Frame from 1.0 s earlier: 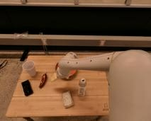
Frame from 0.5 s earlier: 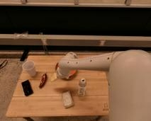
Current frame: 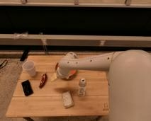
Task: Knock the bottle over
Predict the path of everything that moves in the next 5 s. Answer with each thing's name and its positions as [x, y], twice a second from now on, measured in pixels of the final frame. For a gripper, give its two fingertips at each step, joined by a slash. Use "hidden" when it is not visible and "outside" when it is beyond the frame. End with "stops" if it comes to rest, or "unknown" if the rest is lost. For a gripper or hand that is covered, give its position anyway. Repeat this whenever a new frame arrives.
robot's right gripper: [65, 78]/[51, 83] [65, 78]/[51, 83] [65, 78]/[51, 83] [65, 76]/[50, 80] [67, 70]/[53, 75] [76, 71]/[61, 75] [84, 73]/[68, 76] [88, 77]/[71, 79] [85, 81]/[68, 84] [85, 83]/[67, 86] [85, 84]/[67, 87]

